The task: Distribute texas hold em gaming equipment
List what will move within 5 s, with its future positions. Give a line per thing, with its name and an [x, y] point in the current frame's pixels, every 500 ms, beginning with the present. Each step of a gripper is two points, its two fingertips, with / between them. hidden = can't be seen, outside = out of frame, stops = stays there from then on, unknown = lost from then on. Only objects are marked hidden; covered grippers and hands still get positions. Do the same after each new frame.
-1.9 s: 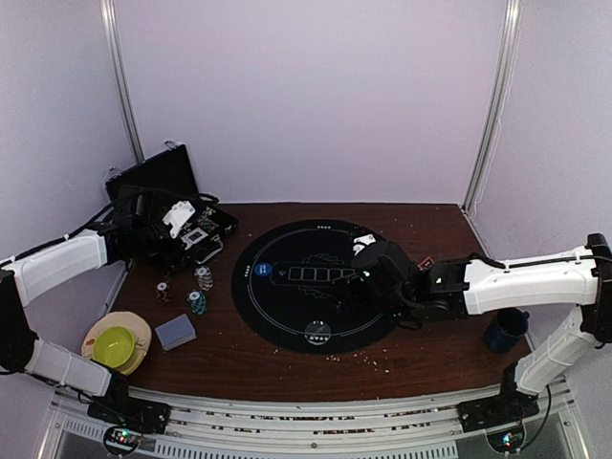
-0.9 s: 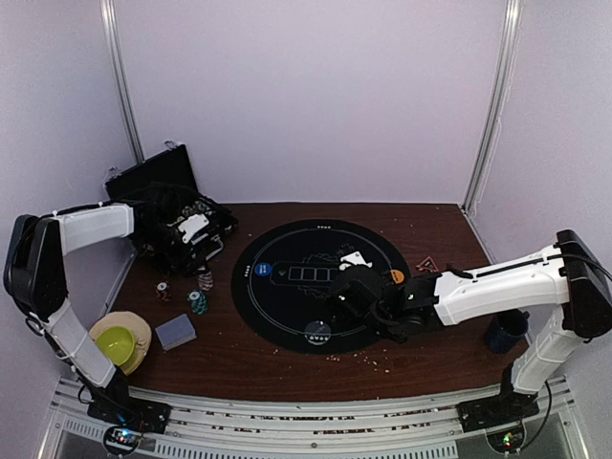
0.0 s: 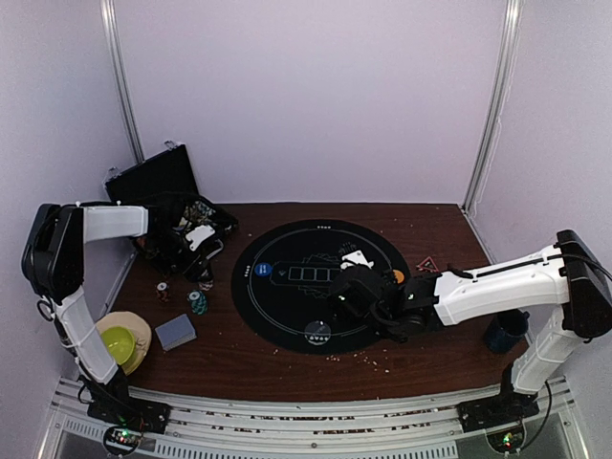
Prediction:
white and blue poker chips: [203, 273] [203, 273] [203, 273] [203, 273] [204, 272] [210, 269] [224, 263] [237, 260] [243, 273] [244, 272] [255, 235]
left gripper: [199, 281]/[212, 277] [198, 279]/[212, 275] [197, 279]/[212, 275] [197, 278]/[211, 274] [197, 277]/[210, 273] [203, 274]/[217, 270] [218, 269]/[231, 264] [231, 266]/[244, 260] [236, 278]/[249, 273] [237, 277]/[250, 272] [250, 241]/[262, 234]

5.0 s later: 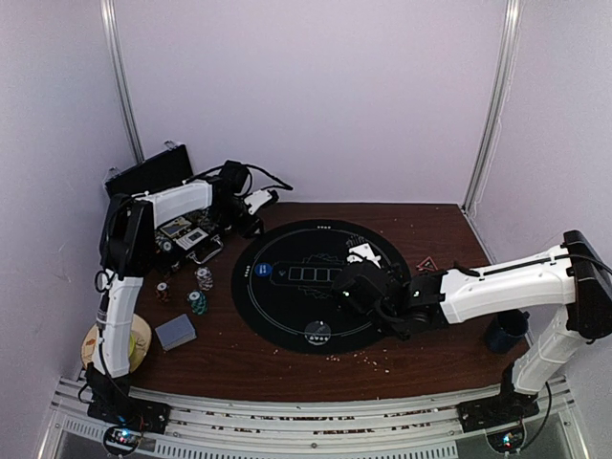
white and blue poker chips: [256, 232] [254, 237] [254, 246] stops
left gripper: [251, 238]/[263, 231] [248, 243]/[261, 236] [249, 251]/[262, 245] [247, 251]/[261, 244] [248, 251]/[262, 244] [240, 256]/[254, 249] [222, 261]/[237, 255] [204, 266]/[219, 261] [197, 271]/[212, 267] [196, 278]/[210, 273] [198, 280]/[212, 276]

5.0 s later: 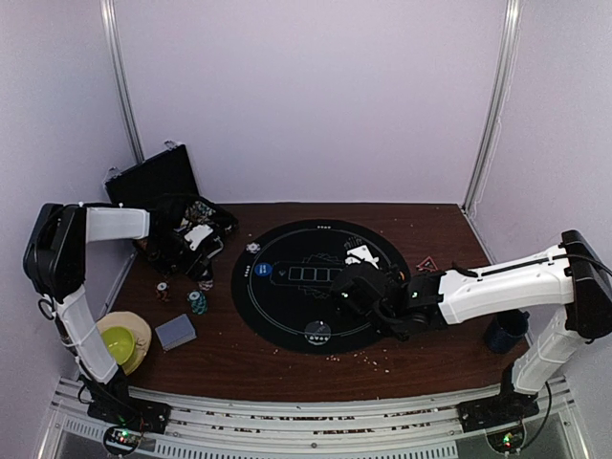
white and blue poker chips: [204, 275] [204, 275] [203, 273] [202, 272] [207, 268] [246, 269] [283, 287] [297, 307] [288, 319] [288, 315] [289, 313]
left gripper: [198, 280]/[212, 276] [198, 280]/[211, 276] [197, 278]/[210, 274] [196, 276]/[209, 272] [201, 273]/[215, 269] [240, 273]/[255, 270] [277, 291]/[292, 288] [290, 310]/[306, 307] [281, 322]/[296, 319] [281, 318]/[297, 315] [281, 317]/[298, 313]
right gripper: [330, 305]/[331, 288] [330, 305]/[331, 288] [330, 305]/[331, 288] [330, 305]/[331, 288] [335, 302]/[336, 285] [362, 286]/[364, 266] [381, 278]/[384, 255] [389, 275]/[392, 252] stops

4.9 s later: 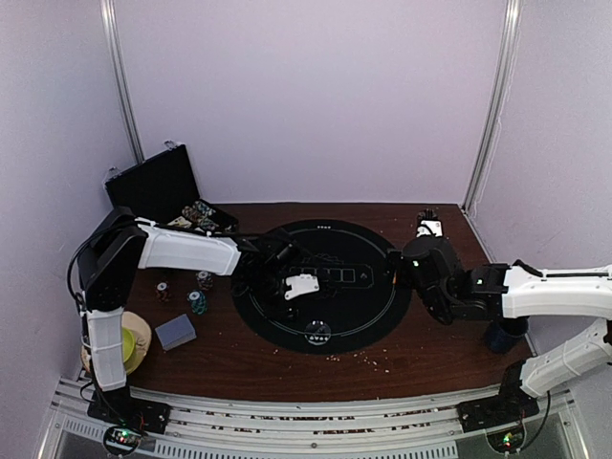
left gripper: [281, 317]/[297, 314] [274, 310]/[292, 305] [242, 279]/[259, 273] [201, 278]/[220, 270] [197, 289]/[214, 282] [196, 285]/[212, 278] [197, 283]/[212, 279] [198, 286]/[212, 281] [199, 287]/[212, 281] stops
right gripper: [385, 275]/[388, 252] [385, 275]/[388, 252] [381, 278]/[383, 255] [360, 290]/[360, 269] [356, 292]/[355, 273] stops

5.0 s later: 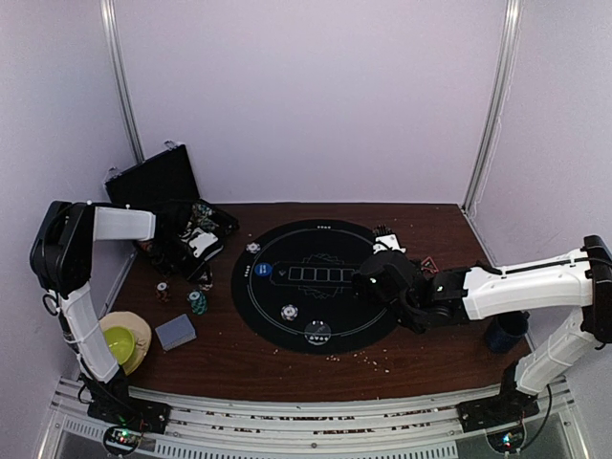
white and blue poker chips: [204, 277] [201, 265] [256, 254] [301, 281] [345, 308] [349, 311] [349, 311] [349, 311] [349, 311] hidden hidden
left gripper: [198, 283]/[210, 277] [195, 270]/[208, 265] [251, 259]/[266, 254] [294, 285]/[308, 280] [337, 312]/[351, 306] [321, 284]/[336, 278] [297, 251]/[315, 244] [228, 263]/[247, 254] [214, 275]/[232, 265] stops
right gripper: [354, 294]/[353, 274] [354, 294]/[353, 274] [380, 275]/[383, 251] [397, 270]/[402, 244] [413, 265]/[421, 237] [397, 268]/[401, 242] [377, 270]/[377, 247] [332, 309]/[327, 285] [333, 320]/[324, 295] [339, 324]/[331, 300] [339, 324]/[332, 301]

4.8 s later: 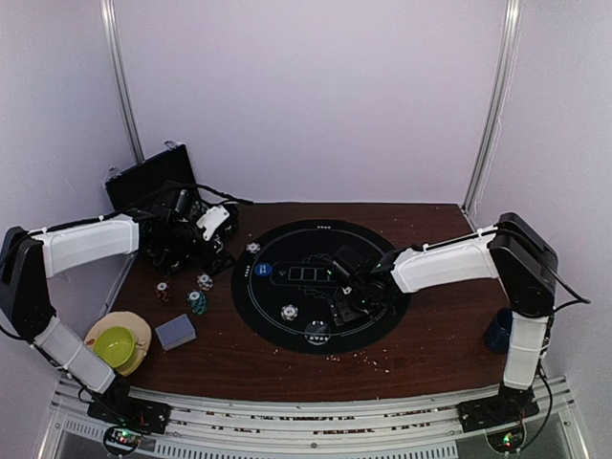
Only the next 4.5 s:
right gripper: [338, 325]/[331, 301] [340, 324]/[332, 300] [342, 322]/[335, 299] [345, 321]/[337, 298] [354, 320]/[346, 297] [363, 318]/[354, 295] [359, 318]/[350, 295] [357, 319]/[348, 297] stops

